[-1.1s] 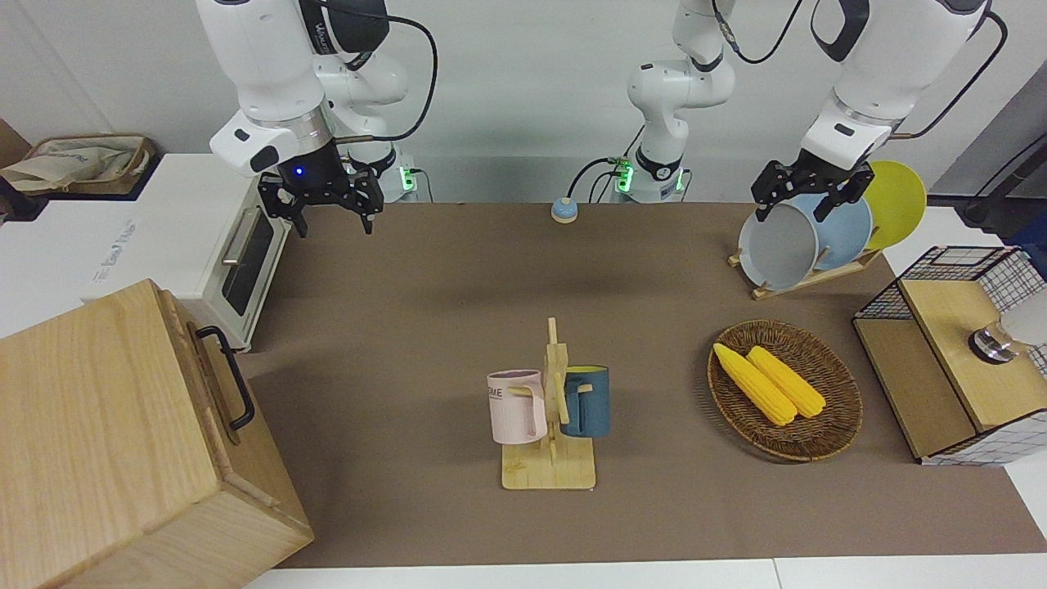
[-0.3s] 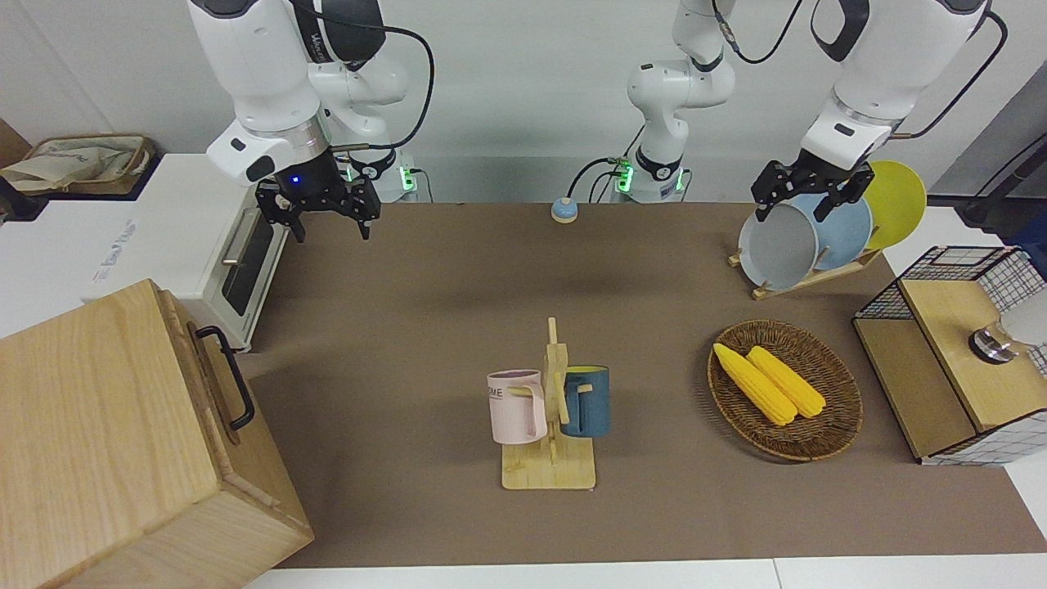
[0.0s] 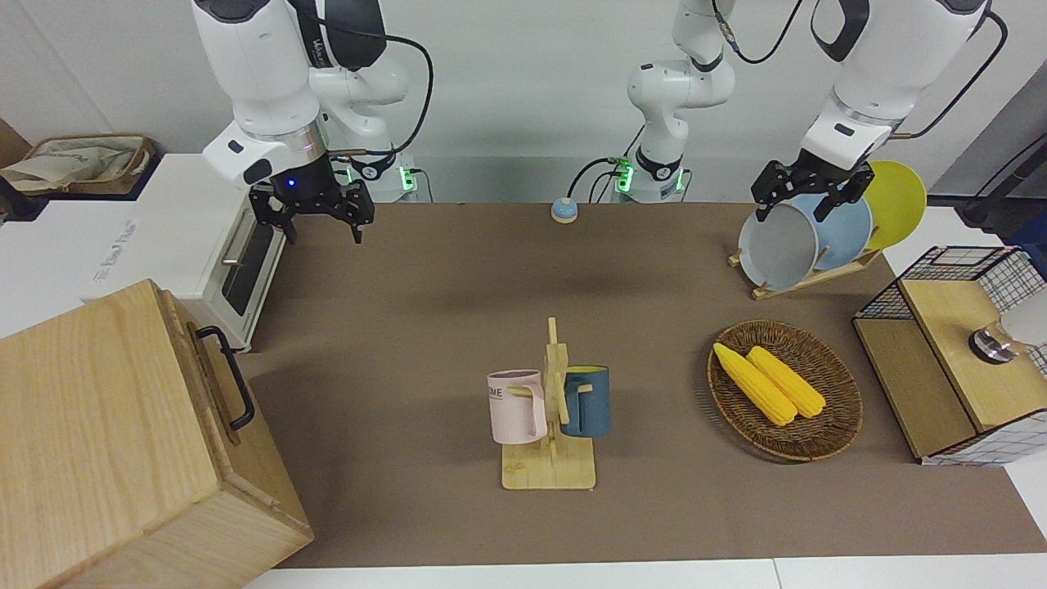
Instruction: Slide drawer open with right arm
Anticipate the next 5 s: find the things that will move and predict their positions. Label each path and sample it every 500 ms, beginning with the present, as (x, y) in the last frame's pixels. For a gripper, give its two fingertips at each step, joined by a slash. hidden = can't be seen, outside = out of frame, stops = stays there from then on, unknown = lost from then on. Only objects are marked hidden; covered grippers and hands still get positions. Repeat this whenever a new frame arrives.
robot's right gripper: (296, 240)/(356, 239) (280, 245)/(344, 251) (276, 257)/(336, 271) (279, 295)/(324, 312) (260, 326)/(296, 348) (237, 347)/(264, 372) (215, 360)/(244, 383) (209, 375)/(218, 382) (209, 375)/(218, 382) (216, 375)/(229, 385) (224, 377)/(230, 382)

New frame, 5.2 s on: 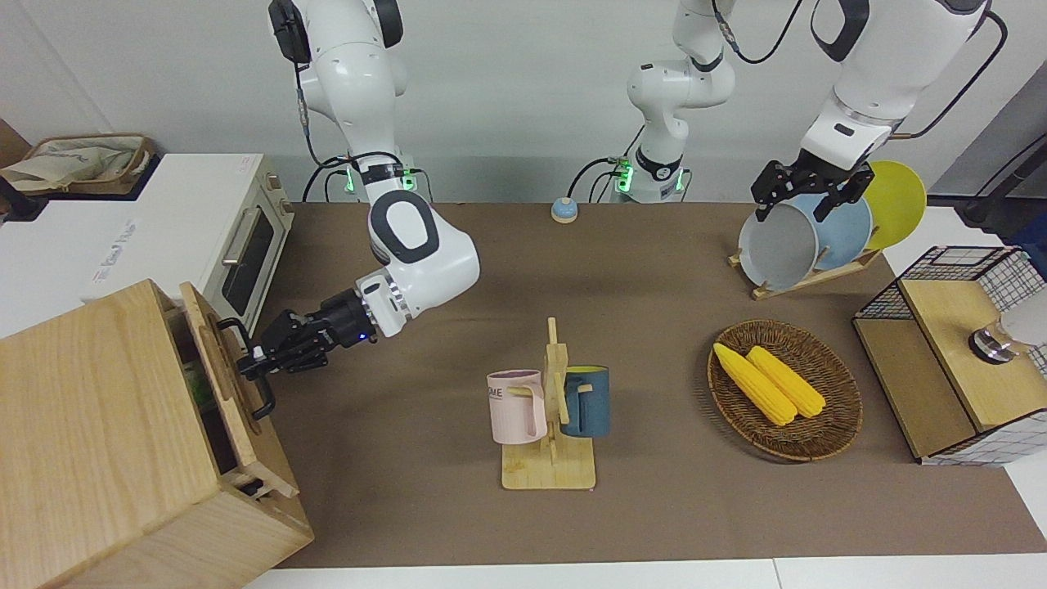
wooden drawer with black handle: (164, 425) (222, 395) (272, 369) (294, 357) stops
small green packet: (200, 388) (264, 356) (320, 329) (345, 315) stops
robot's right gripper: (239, 370)/(245, 375) (316, 333)/(320, 338) (375, 306)/(378, 311) (396, 296)/(398, 301) (401, 291)/(408, 306) (407, 280)/(418, 308) (436, 267)/(445, 295) (448, 257)/(469, 283) (448, 246)/(485, 268) (410, 228)/(466, 241) (356, 220)/(417, 227)

